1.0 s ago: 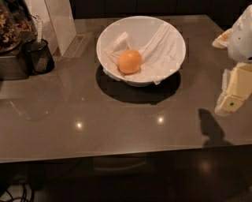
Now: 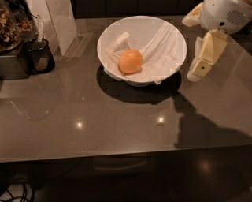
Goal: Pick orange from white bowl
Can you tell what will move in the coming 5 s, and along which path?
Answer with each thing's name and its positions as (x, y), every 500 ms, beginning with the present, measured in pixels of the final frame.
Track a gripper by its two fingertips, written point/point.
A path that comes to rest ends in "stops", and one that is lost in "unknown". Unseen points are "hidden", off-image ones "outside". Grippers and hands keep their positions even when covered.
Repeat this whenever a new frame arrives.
robot gripper: (192, 78)/(183, 22) (179, 65)/(171, 11) (171, 60)/(163, 9) (160, 59)/(153, 15) (151, 63)/(144, 24) (145, 66)/(139, 31) (144, 65)/(139, 31) (137, 63)/(134, 40) (134, 66)/(131, 38) (133, 67)/(130, 41) (131, 69)/(128, 43)

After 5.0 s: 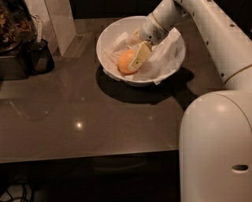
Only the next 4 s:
orange: (130, 62) (130, 62) (130, 62) (130, 60) (133, 57) (136, 53) (141, 45) (156, 45) (172, 47)
robot gripper: (131, 69)/(128, 43) (130, 73)/(127, 47) (128, 73)/(126, 50) (128, 71)/(126, 52) (130, 68)/(128, 48) (134, 64)/(132, 43) (140, 58)/(136, 35) (153, 59)/(149, 33) (169, 61)/(165, 32)

